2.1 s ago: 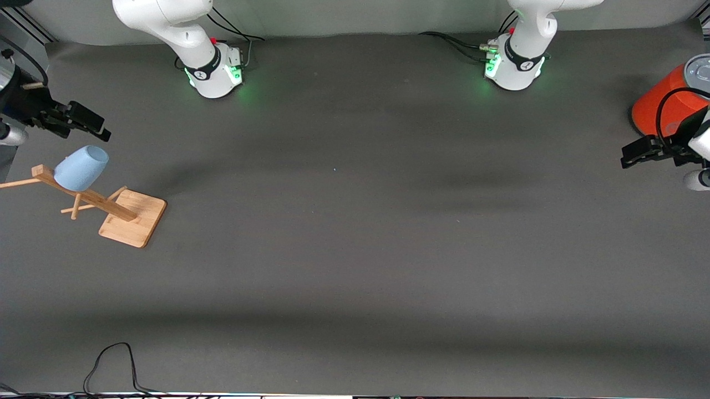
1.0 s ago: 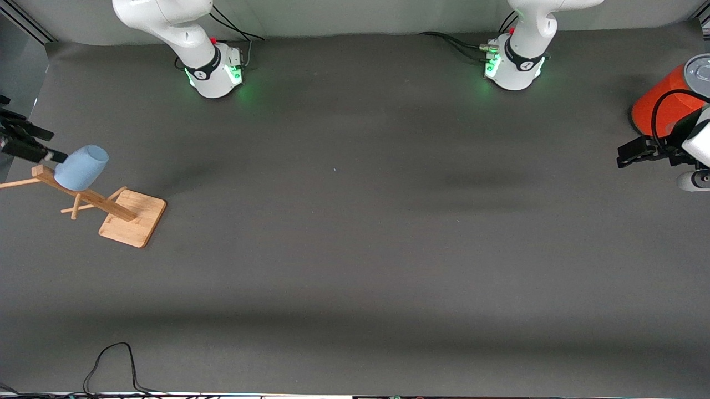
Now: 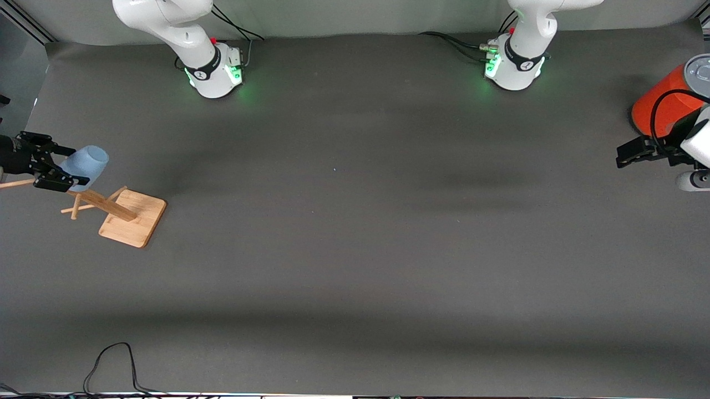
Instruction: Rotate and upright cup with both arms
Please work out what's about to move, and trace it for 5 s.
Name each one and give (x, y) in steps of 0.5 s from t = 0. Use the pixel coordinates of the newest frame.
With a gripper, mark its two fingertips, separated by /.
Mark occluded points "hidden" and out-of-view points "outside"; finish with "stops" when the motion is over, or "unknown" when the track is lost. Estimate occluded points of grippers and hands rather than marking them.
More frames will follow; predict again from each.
light blue cup: (82, 167) (84, 169) (75, 162) (92, 153) (182, 153) (292, 168) (344, 186) (362, 188) stops
robot's left gripper: (621, 164)/(669, 162) (621, 164)/(669, 162) (620, 164)/(669, 162) (620, 164)/(669, 162) (620, 164)/(668, 162) (619, 164)/(668, 162) (619, 164)/(668, 162) (619, 164)/(668, 162) (617, 164)/(665, 162) (571, 164)/(618, 163) (449, 186)/(488, 178)
robot's right gripper: (75, 154)/(87, 180) (81, 160)/(92, 183) (76, 158)/(87, 180) (73, 144)/(84, 167) (167, 144)/(177, 172) (296, 158)/(303, 185) (338, 177)/(341, 200) (351, 179)/(354, 205) (335, 192)/(345, 218) (254, 199)/(272, 226) (171, 182)/(201, 199)

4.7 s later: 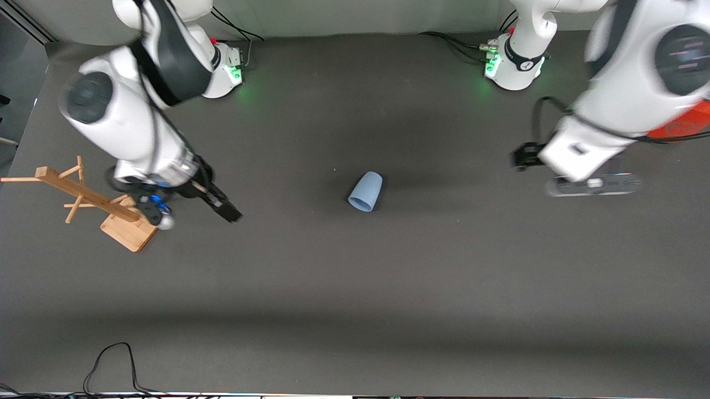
light blue cup: (366, 192) (366, 192) hidden hidden hidden (352, 187) hidden hidden hidden (339, 227) (339, 223)
robot's left gripper: (518, 168)/(563, 166) (411, 208)/(445, 193) (356, 221)/(380, 200) (362, 218)/(384, 198) (365, 202)/(382, 189) (366, 189)/(369, 187) (366, 197)/(368, 196) (365, 220)/(368, 219) (350, 231)/(353, 230) (351, 229)/(354, 229) (343, 228)/(363, 223)
robot's right gripper: (213, 192)/(236, 216) (134, 177)/(167, 189) (77, 161)/(113, 168) (72, 153)/(108, 160) (70, 151)/(106, 157) (62, 152)/(98, 158) (61, 152)/(97, 158) (75, 151)/(112, 155) (84, 149)/(123, 150) (74, 143)/(114, 145) (71, 141)/(111, 144)

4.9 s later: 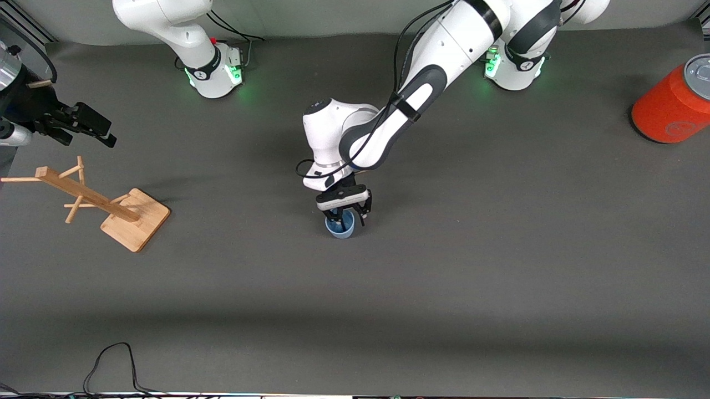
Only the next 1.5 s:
robot's left gripper: (345, 229)/(362, 225) (342, 226)/(374, 218) (400, 214)/(439, 206) (485, 197)/(529, 194)
robot's right gripper: (72, 142)/(112, 144) (71, 142)/(112, 144) (86, 157)/(124, 160) (86, 167)/(124, 171)

